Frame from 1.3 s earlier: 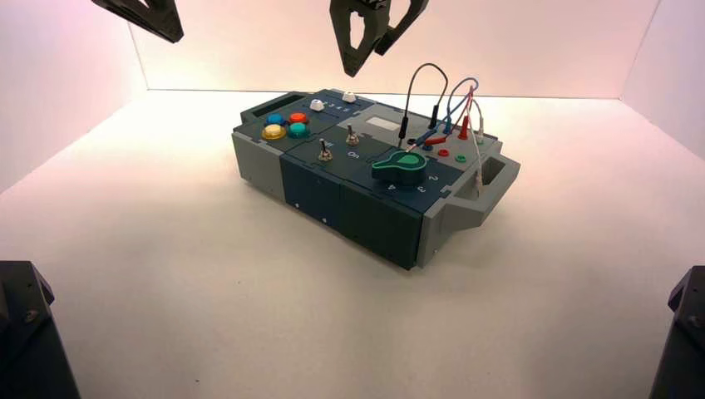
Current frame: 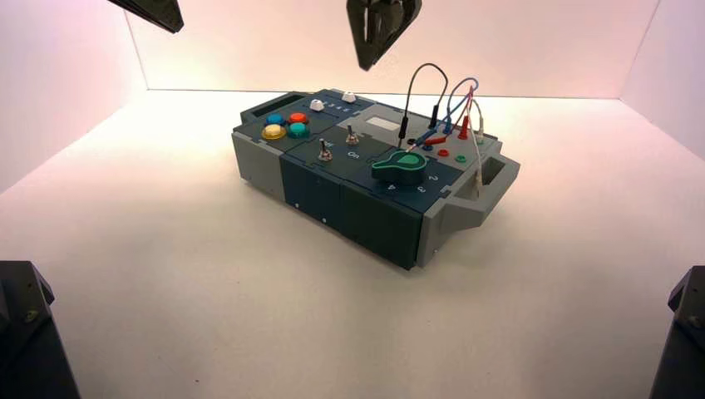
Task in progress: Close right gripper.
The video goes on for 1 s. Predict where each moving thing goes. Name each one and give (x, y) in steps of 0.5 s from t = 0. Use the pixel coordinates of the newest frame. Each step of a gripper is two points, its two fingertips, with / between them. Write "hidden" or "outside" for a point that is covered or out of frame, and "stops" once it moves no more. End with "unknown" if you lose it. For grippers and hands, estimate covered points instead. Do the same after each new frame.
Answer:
robot's right gripper: (352, 65)/(383, 46) (374, 60)/(375, 60) (374, 55)/(375, 55)

